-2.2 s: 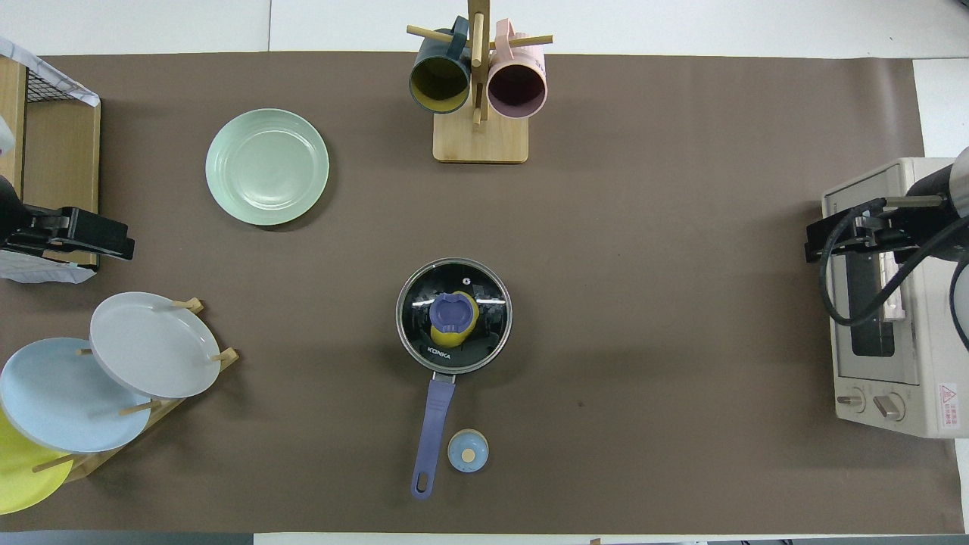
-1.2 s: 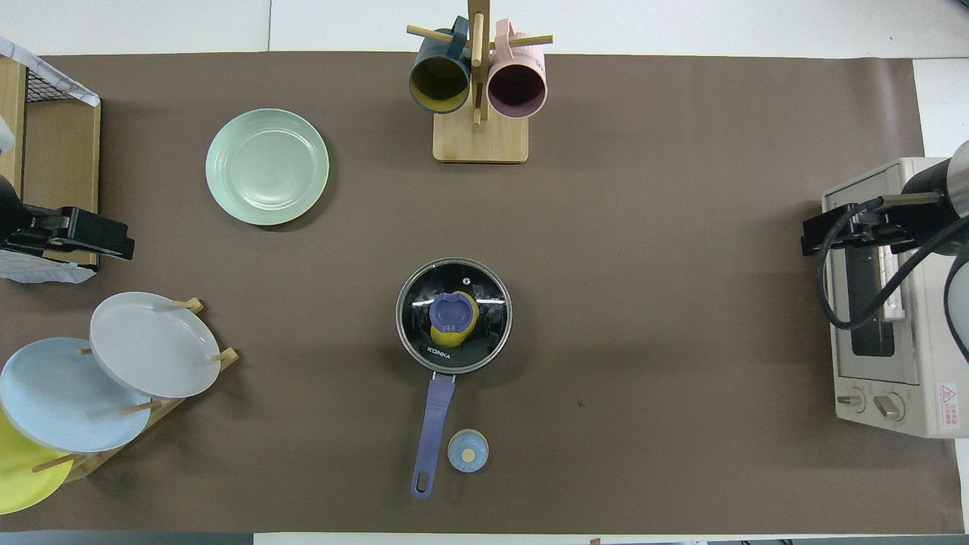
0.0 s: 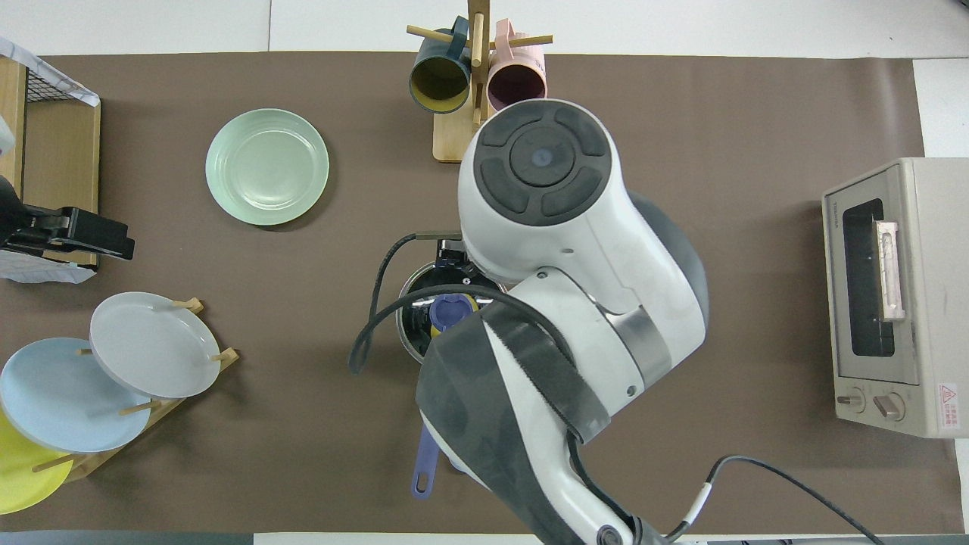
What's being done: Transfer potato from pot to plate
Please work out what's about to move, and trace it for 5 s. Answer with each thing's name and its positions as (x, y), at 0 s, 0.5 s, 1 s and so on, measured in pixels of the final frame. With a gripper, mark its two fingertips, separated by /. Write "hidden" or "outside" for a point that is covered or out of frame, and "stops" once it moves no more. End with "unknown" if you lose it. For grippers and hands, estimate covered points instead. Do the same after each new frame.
glass lid with blue knob: (453, 315) hidden hidden hidden hidden hidden hidden (581, 227) (632, 241) (677, 260) (682, 276)
robot's left gripper: (122, 247)/(37, 244) (122, 247)/(37, 244) (122, 247)/(37, 244) (122, 247)/(37, 244) (122, 247)/(37, 244) (122, 247)/(37, 244) (124, 247)/(38, 244) (189, 229)/(105, 238) (338, 247)/(262, 267) (442, 270)/(380, 295) (463, 282)/(408, 305)
robot's right gripper: (546, 266)/(472, 262) (476, 289)/(409, 288) (476, 294)/(414, 294) (485, 305)/(424, 306) (484, 310)/(425, 311) (476, 313)/(434, 314) (482, 299)/(438, 300) (578, 238)/(532, 243) (699, 213)/(656, 222) (703, 253)/(664, 261) (713, 269)/(675, 277)

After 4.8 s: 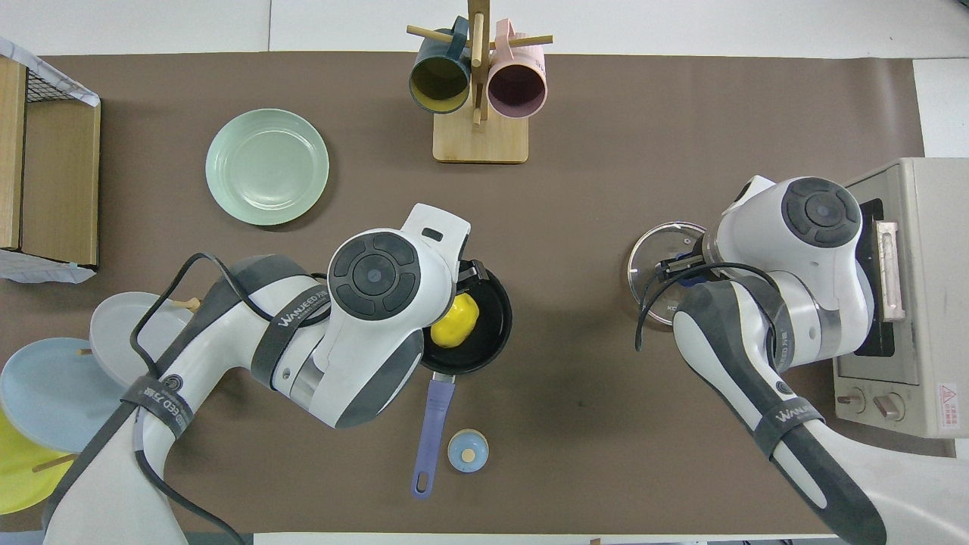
yellow potato: (454, 319) (454, 319) hidden hidden hidden hidden hidden hidden (423, 302) (339, 237) (261, 183)
robot's left gripper: (464, 279)/(408, 303) (464, 293)/(410, 312) (473, 298)/(420, 315) (472, 297)/(419, 313) (473, 296)/(421, 311) (465, 297)/(432, 307) (462, 295)/(434, 303) (459, 294)/(431, 302) (439, 274)/(408, 284) (350, 203)/(317, 213) (254, 142)/(224, 153)
robot's right gripper: (707, 266)/(670, 274) (715, 276)/(677, 284) (728, 264)/(673, 276) (761, 236)/(697, 249) (811, 229)/(736, 242) (842, 242)/(762, 254) (878, 252)/(796, 260) (885, 251)/(801, 258) (891, 252)/(808, 258) (891, 254)/(808, 259) (900, 254)/(816, 258)

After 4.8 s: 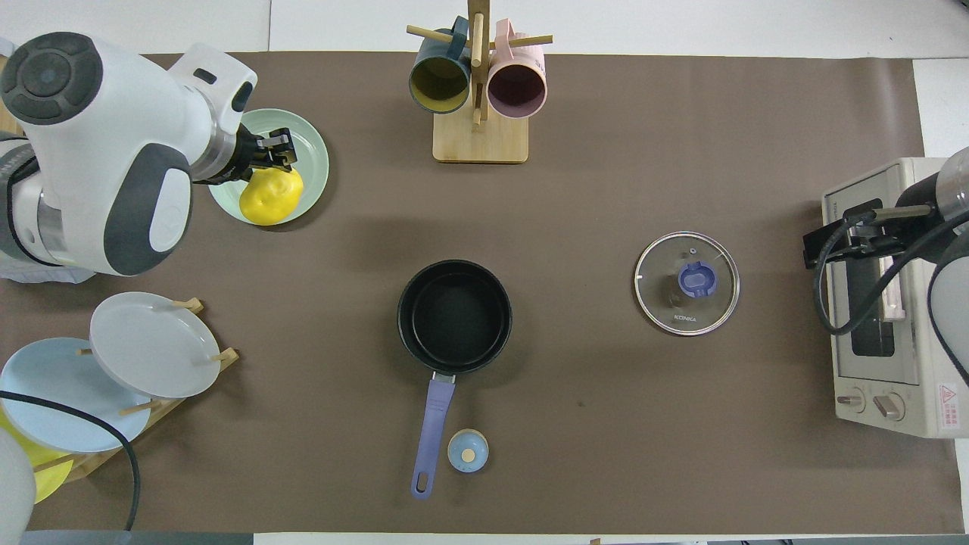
yellow potato: (271, 194) (239, 157) (269, 175) (274, 177) stops
robot's left gripper: (280, 160)/(248, 169) (239, 122)/(212, 135) (265, 143)/(245, 161) (269, 146)/(249, 165) (253, 129)/(209, 162) (189, 129)/(123, 150) (107, 209)/(20, 212) (128, 252)/(42, 252) (131, 249)/(45, 248) (146, 252)/(61, 251) (146, 251)/(63, 251)

